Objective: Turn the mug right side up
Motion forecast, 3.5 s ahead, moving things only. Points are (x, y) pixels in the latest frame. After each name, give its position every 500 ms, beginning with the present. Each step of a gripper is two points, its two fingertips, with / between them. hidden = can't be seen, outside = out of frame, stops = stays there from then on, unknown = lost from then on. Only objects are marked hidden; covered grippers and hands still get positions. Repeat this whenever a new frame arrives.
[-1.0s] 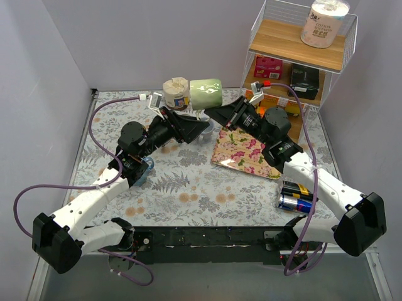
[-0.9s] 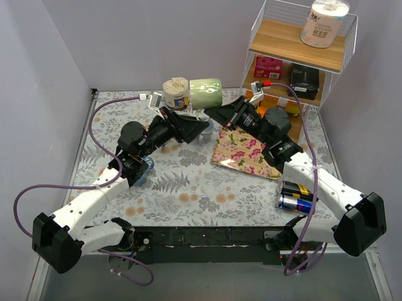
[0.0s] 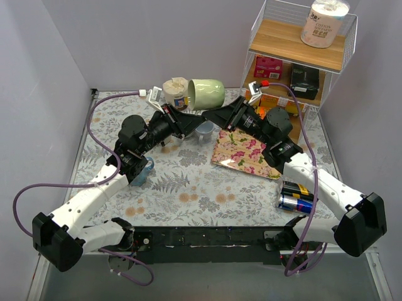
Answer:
green mug: (206, 95) (194, 119) (187, 147) (185, 163) (185, 164) hidden (183, 164) (183, 164)
robot's left gripper: (202, 116)/(204, 116) (187, 131)/(189, 131) (179, 162)/(182, 162) (180, 173)/(183, 173) (180, 174)/(184, 174) (170, 169)/(194, 169) (161, 150)/(187, 146) (144, 146)/(171, 140)
robot's right gripper: (203, 112)/(205, 114) (219, 136)/(233, 140) (228, 141)/(246, 146) (229, 143)/(247, 148) (230, 142)/(248, 147) (233, 141)/(251, 148) (263, 129)/(284, 138) (290, 117)/(310, 129)

